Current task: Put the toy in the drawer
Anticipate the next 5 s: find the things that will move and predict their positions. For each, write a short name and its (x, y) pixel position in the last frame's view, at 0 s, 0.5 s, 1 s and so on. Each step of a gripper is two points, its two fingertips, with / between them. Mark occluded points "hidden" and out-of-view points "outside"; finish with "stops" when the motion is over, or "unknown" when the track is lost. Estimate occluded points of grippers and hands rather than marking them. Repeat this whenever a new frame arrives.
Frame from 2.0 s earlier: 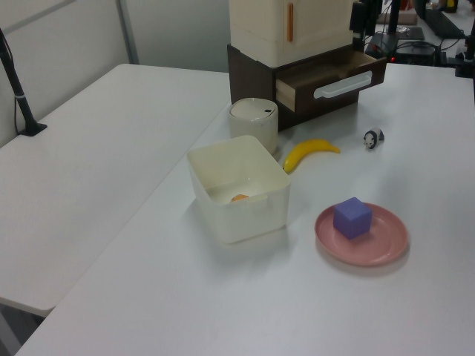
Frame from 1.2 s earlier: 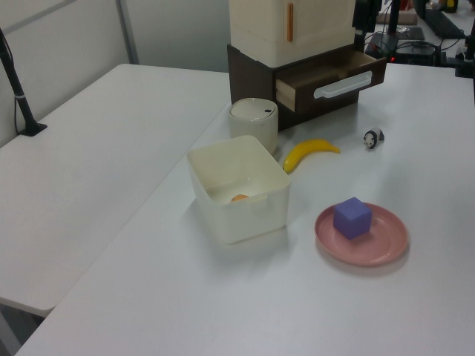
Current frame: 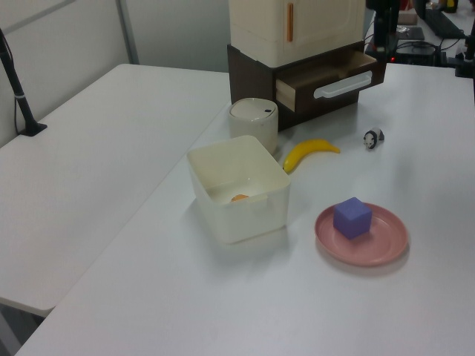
black and white panda toy: (373, 138) (373, 138) (373, 138) (373, 138) (373, 138) (366, 136) (365, 136) (364, 133) (361, 118) (363, 95) (356, 51)
gripper: (384, 46)/(382, 60) (402, 69)/(411, 83) (393, 95)/(400, 113) (379, 114)/(384, 135) (371, 119)/(375, 140) (372, 126)/(374, 139) (372, 128)/(373, 136) (371, 126)/(372, 135) (368, 111)/(369, 120) (372, 89)/(372, 97) (367, 51)/(364, 57)

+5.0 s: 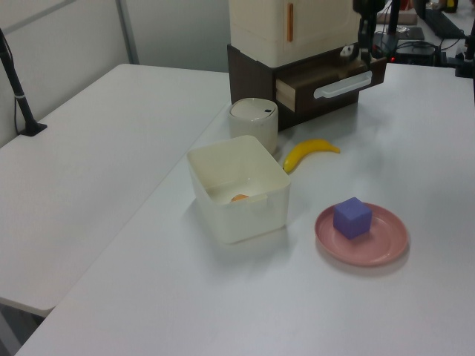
black and white panda toy: (356, 52) (349, 46) (339, 47) (328, 72) (322, 73) stops
gripper: (367, 53)/(365, 60) (361, 42)/(357, 47) (347, 51)/(342, 57) (348, 46)/(336, 57) (351, 38)/(334, 50) (373, 25)/(352, 34) (377, 18)/(358, 27) (374, 21)/(353, 30) (369, 25)/(352, 35) stops

